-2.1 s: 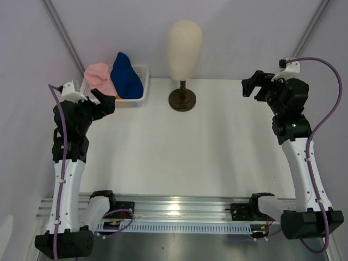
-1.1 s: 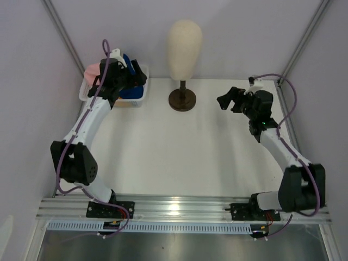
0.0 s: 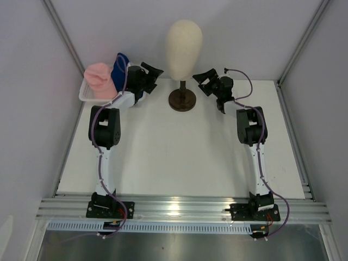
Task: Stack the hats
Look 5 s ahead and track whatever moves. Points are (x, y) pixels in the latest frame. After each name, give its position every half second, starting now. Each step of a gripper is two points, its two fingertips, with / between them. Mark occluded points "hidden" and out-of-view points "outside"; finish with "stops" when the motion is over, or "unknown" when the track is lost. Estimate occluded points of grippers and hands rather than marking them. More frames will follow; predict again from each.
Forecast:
cream mannequin head on stand: (184, 65) (184, 65) (183, 66) (181, 75) (182, 101) (183, 110) (185, 116) stops
dark blue bucket hat: (127, 77) (127, 77) (127, 77) (127, 77) (127, 77) (127, 77) (127, 77) (127, 77) (127, 77) (128, 74) (130, 52)
robot's left gripper: (157, 84)/(163, 72) (171, 84)/(177, 73) (177, 90)/(183, 80) (174, 99)/(181, 89) (177, 117)/(185, 108) (175, 132)/(185, 124) (137, 113)/(149, 104) (114, 64)/(131, 58) (115, 76)/(130, 74) (122, 75)/(122, 75) (118, 45)/(118, 45)
robot's right gripper: (193, 77)/(199, 85) (184, 78)/(189, 86) (183, 82)/(188, 90) (181, 92)/(186, 100) (177, 114)/(185, 122) (181, 125)/(191, 132) (212, 105)/(225, 113) (228, 101)/(245, 107) (230, 100)/(247, 106) (230, 98)/(247, 104) (233, 75)/(250, 79)

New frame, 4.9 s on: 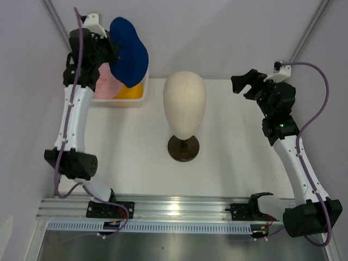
dark blue bucket hat: (128, 52) (144, 54) (170, 84) (180, 87) (186, 84) (187, 88) (188, 88) (187, 88) (187, 95) (186, 97) (188, 99)
robot's left gripper: (119, 47)/(119, 47) (127, 47)/(127, 47) (156, 74)/(156, 74) (176, 74)/(176, 74) (186, 69)/(186, 69) (189, 66)/(189, 66) (190, 65)/(190, 65) (190, 65)/(190, 65) (153, 71)/(173, 75) (127, 92)/(143, 87) (148, 105)/(157, 97)
robot's right gripper: (233, 77)/(250, 81) (228, 68)/(241, 70) (224, 74)/(234, 73) (221, 79)/(229, 76) (210, 75)/(219, 76) (212, 78)/(218, 83) (213, 81)/(215, 85) (212, 85)/(212, 85) (216, 94)/(216, 94) (215, 109)/(215, 109) (212, 114)/(212, 114)

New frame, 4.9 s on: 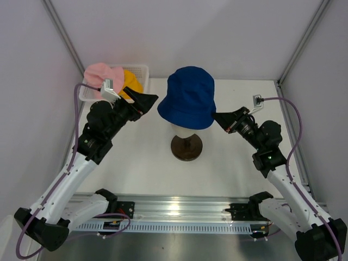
robot's left gripper: (146, 103)/(156, 96) (156, 105)/(161, 98) (162, 105)/(164, 101) (161, 108)/(166, 99) (164, 101)/(164, 101) (162, 106)/(163, 106) (136, 113)/(146, 106) (98, 90)/(112, 77) (97, 73)/(112, 64) (98, 79)/(109, 71) (105, 77)/(105, 77)
robot's right gripper: (212, 114)/(212, 114) (211, 115)/(211, 115) (210, 115)/(210, 115) (210, 114)/(210, 114) (210, 114)/(210, 114) (212, 111)/(212, 111) (225, 98)/(239, 103) (233, 101)/(249, 108) (233, 97)/(250, 103) (232, 93)/(247, 100) (230, 88)/(244, 94)

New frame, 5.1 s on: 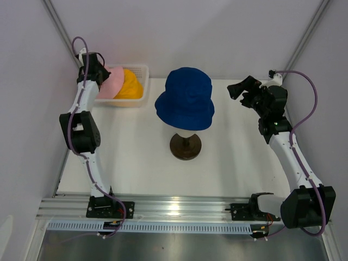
pink bucket hat: (105, 81) (123, 48) (167, 57) (180, 72) (187, 81) (188, 83) (189, 85) (189, 87) (189, 88) (189, 89) (189, 91)
robot's left gripper: (106, 75)/(106, 75) (114, 27)/(114, 27) (157, 46)/(157, 46) (185, 66)/(185, 66) (195, 80)/(195, 80) (197, 83)/(197, 83) (193, 84)/(196, 88) (127, 70)/(147, 70) (147, 87)/(156, 78) (163, 83)/(163, 83) (160, 92)/(160, 92)
robot's right gripper: (229, 86)/(243, 93) (235, 68)/(248, 75) (239, 71)/(249, 76) (236, 83)/(238, 93) (228, 86)/(228, 95) (219, 86)/(219, 92) (216, 86)/(216, 86) (216, 91)/(216, 91) (218, 95)/(218, 95) (218, 95)/(218, 95) (217, 98)/(217, 98)

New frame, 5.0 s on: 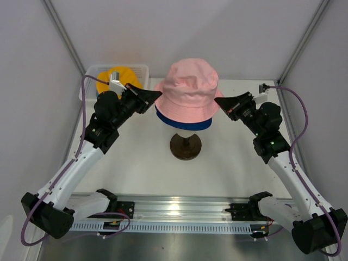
cream mannequin head on stand: (187, 115) (186, 115) (186, 117) (187, 119) (187, 119) (187, 119) (188, 120) (190, 124) stops
dark blue bucket hat: (184, 99) (184, 101) (185, 102) (186, 103) (185, 103) (186, 103) (188, 106) (192, 111) stops
pink bucket hat: (189, 91) (186, 94) (185, 96) (186, 98) (186, 98) (186, 98) (189, 100) (191, 106) stops
robot's left gripper: (160, 92)/(160, 92) (158, 97)/(158, 97) (161, 102)/(161, 102) (160, 112)/(164, 110) (134, 91)/(143, 87) (154, 97)/(158, 94) (160, 102)/(160, 102) (165, 115)/(165, 115) (143, 110)/(152, 105) (151, 100)/(156, 93) (158, 98)/(159, 93)
robot's right gripper: (217, 98)/(217, 98) (215, 101)/(215, 101) (216, 103)/(217, 105) (221, 96)/(223, 100) (217, 89)/(220, 92) (211, 93)/(214, 96) (214, 92)/(216, 96) (204, 72)/(209, 78) (218, 76)/(228, 84) (225, 94)/(235, 102) (227, 97)/(233, 105)

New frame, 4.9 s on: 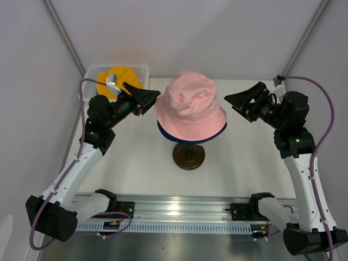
robot's left gripper: (157, 98)/(159, 92) (161, 100)/(161, 97) (163, 103)/(163, 103) (167, 110)/(167, 110) (166, 112)/(166, 112) (165, 114)/(165, 114) (165, 116)/(165, 116) (167, 119)/(167, 119) (156, 131)/(164, 128) (117, 101)/(131, 91) (107, 76)/(124, 69)
robot's right gripper: (226, 97)/(233, 105) (222, 101)/(229, 110) (223, 109)/(227, 116) (224, 109)/(227, 112) (225, 108)/(226, 109) (224, 109)/(224, 109) (224, 108)/(224, 108) (222, 102)/(222, 102) (220, 95)/(223, 97) (238, 89)/(254, 96) (245, 91)/(262, 99)

